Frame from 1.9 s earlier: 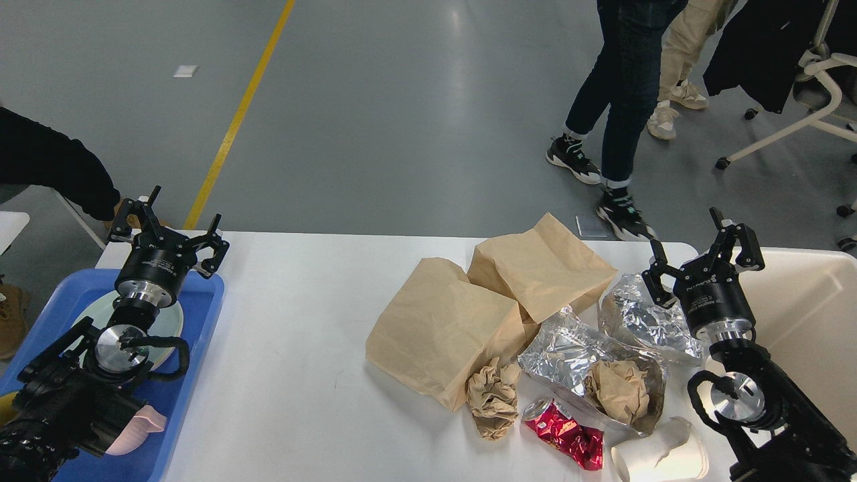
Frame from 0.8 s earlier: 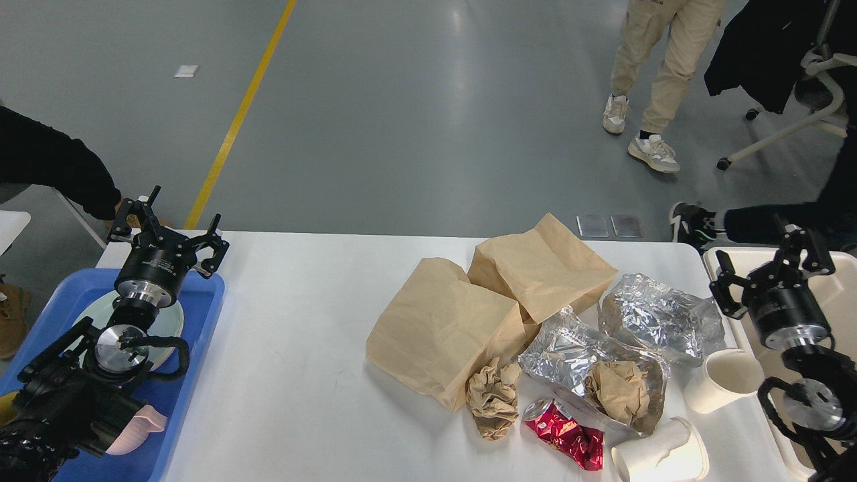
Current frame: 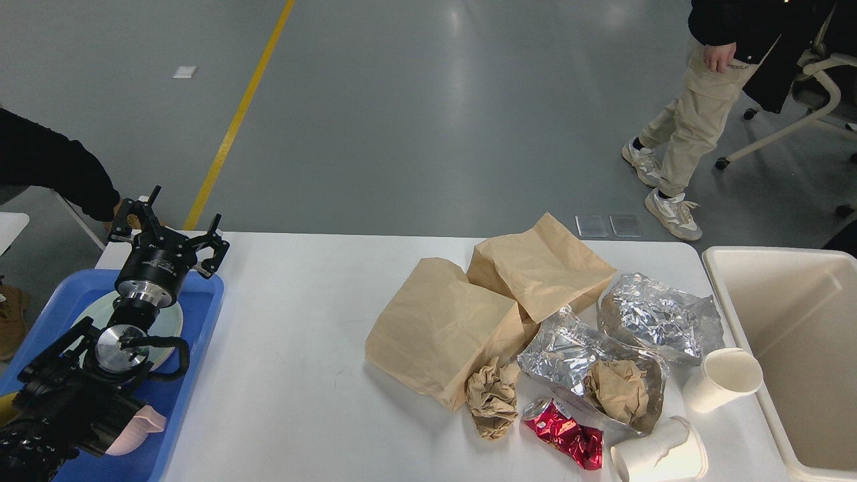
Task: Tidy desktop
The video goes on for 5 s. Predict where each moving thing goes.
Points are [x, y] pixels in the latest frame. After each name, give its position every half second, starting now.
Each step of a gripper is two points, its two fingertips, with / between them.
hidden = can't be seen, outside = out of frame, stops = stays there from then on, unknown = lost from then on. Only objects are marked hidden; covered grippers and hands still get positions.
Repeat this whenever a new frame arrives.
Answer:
robot's right gripper: outside outside outside [771, 223]/[803, 266] [709, 89]/[755, 118] [601, 130]/[665, 116] [602, 203]/[670, 190] [593, 211]/[659, 193] [654, 233]/[725, 226] [699, 242]/[772, 241] [768, 330]/[842, 349]

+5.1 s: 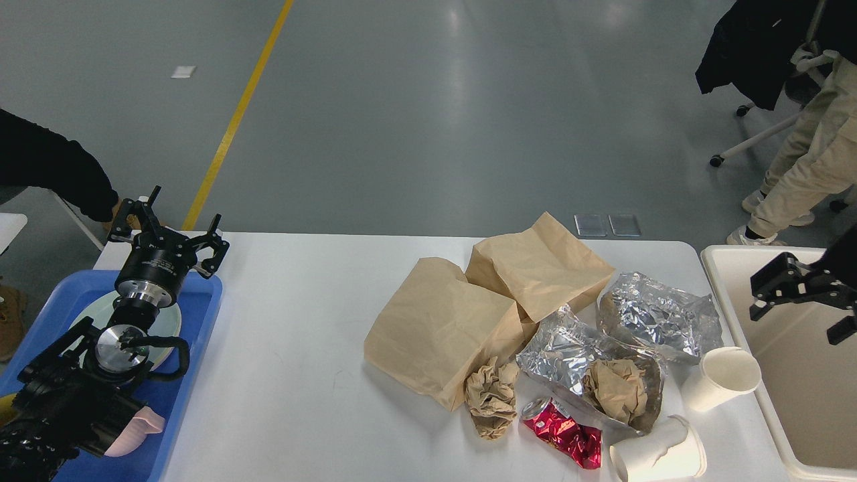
robot's right gripper: [746, 315]/[817, 335] [548, 261]/[608, 270] [550, 178]/[617, 179] [536, 153]/[595, 148] [556, 242]/[607, 236] [555, 271]/[604, 269] [582, 277]/[632, 283] [578, 279]/[623, 305] [551, 277]/[595, 303] [554, 297]/[566, 304] [555, 311]/[555, 311]

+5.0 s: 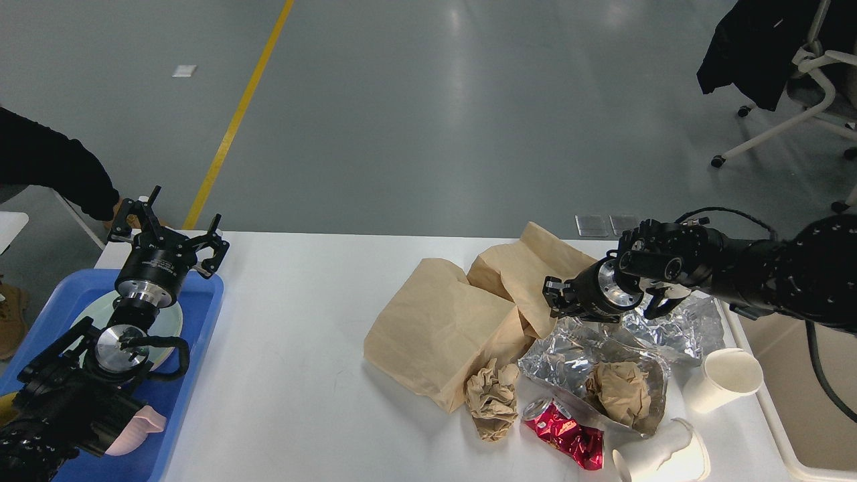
brown paper bag: [534, 277] [517, 261] [561, 201] [633, 133] [741, 96] [785, 221] [819, 354] [817, 392] [809, 409] [809, 423] [809, 423]
robot's right gripper: [556, 312]/[556, 312] [536, 276]/[536, 276] [554, 202]/[554, 202] [689, 116]/[689, 116] [816, 109]/[816, 109] outside outside [853, 442]/[853, 442] [817, 414]/outside outside [676, 156]/[752, 150]

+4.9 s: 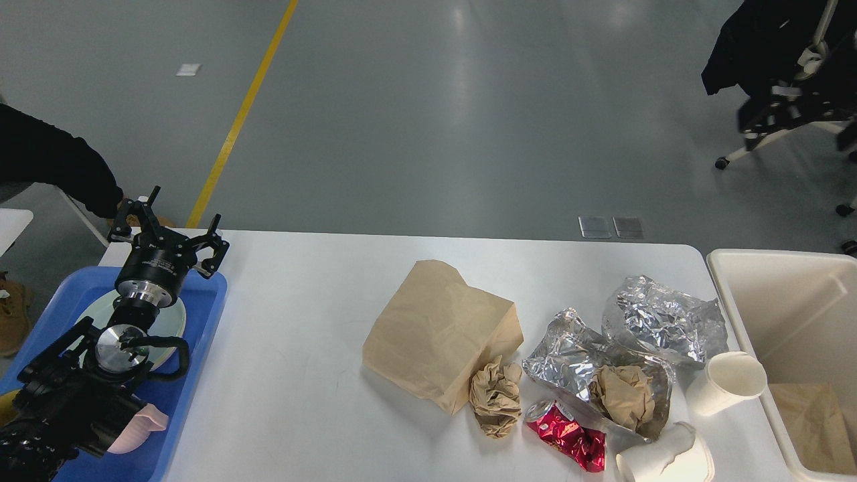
white paper cup: [723, 379] [723, 379] [723, 379] [723, 379] [723, 379] [723, 379] [723, 379] [724, 381] [724, 387] [764, 372] [788, 294]
robot's right gripper: [742, 146]/[825, 144] [588, 181]/[656, 170] [750, 259]/[828, 256] [786, 357]/outside [744, 375]/[817, 386] [730, 365]/[797, 379] [737, 374]/[802, 388] [766, 393]/[766, 393] [746, 397]/[746, 397] [781, 381]/[781, 381] outside

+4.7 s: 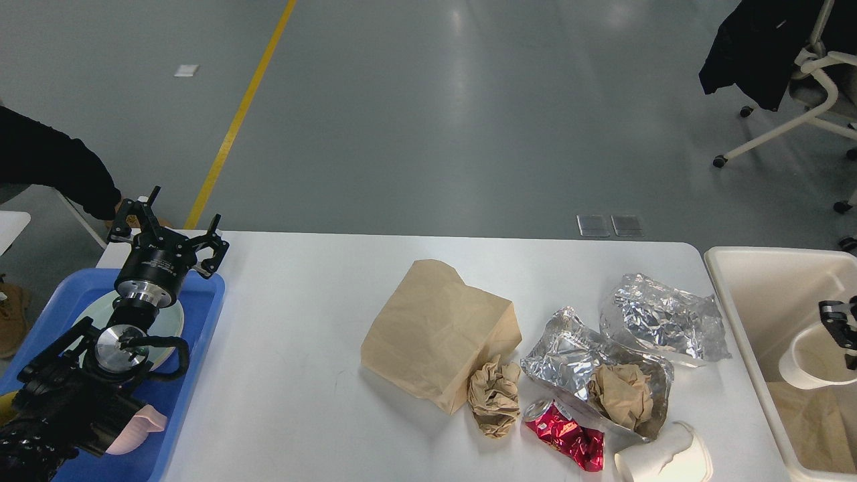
white paper cup: [820, 357] [756, 232] [708, 138] hidden [834, 407] hidden hidden hidden hidden hidden hidden
robot's right gripper: [855, 364]/[855, 364] [802, 167]/[802, 167] [833, 155]/[833, 155] outside outside [850, 401]/outside outside [714, 145]/[792, 138] [602, 184]/[670, 165] [544, 264]/[602, 242] [458, 314]/[515, 307]

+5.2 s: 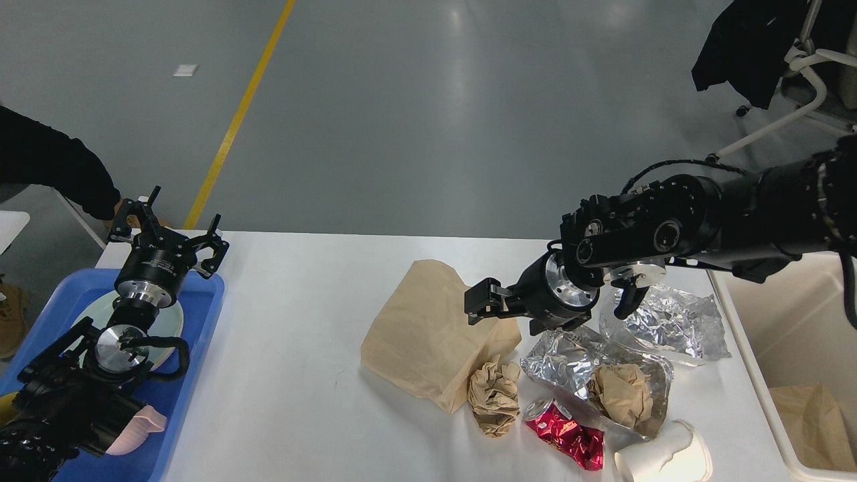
brown paper bag: [438, 335] [438, 335] [438, 335] [438, 335] [438, 335] [438, 335] [437, 334] [432, 330] [447, 305] [531, 242] [635, 174]
robot's right gripper: [475, 320]/[531, 331] [487, 358]/[541, 378] [499, 314]/[543, 346] [506, 306]/[548, 339] [498, 309]/[541, 341] [465, 310]/[507, 341] [467, 344]/[467, 344] [454, 340]/[454, 340] [453, 315]/[453, 315] [588, 219]/[588, 219] [684, 161]/[684, 161]

